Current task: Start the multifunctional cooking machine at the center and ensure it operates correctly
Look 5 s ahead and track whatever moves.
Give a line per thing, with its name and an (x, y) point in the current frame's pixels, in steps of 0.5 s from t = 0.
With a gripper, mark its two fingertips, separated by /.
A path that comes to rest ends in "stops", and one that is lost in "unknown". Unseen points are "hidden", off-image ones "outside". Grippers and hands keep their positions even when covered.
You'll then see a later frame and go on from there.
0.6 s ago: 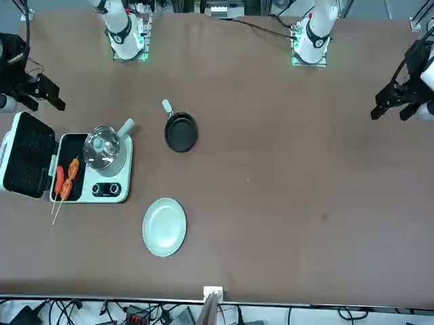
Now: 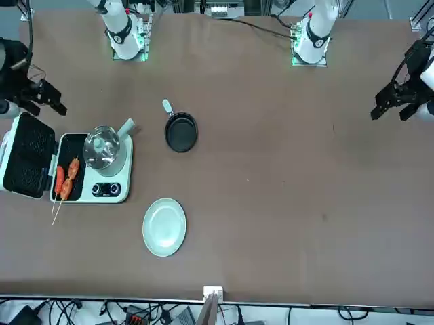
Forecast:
left gripper: (64, 114)/(37, 114) (82, 151)/(69, 156) (99, 189)/(101, 198) (116, 193)/(112, 205) (119, 191)/(114, 202) (121, 189)/(116, 200) (121, 188)/(117, 199) (120, 187)/(117, 197) (118, 186)/(116, 194) stops

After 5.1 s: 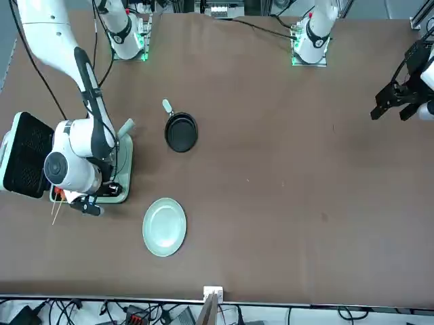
left gripper: (117, 186)/(117, 192) (116, 185)/(118, 192) (114, 184)/(119, 190) (115, 180)/(121, 187) (116, 176)/(124, 185) (115, 172)/(123, 183) (107, 171)/(111, 182) (99, 170)/(100, 181) (87, 160)/(83, 171) (72, 141)/(56, 145) (65, 112)/(41, 111)

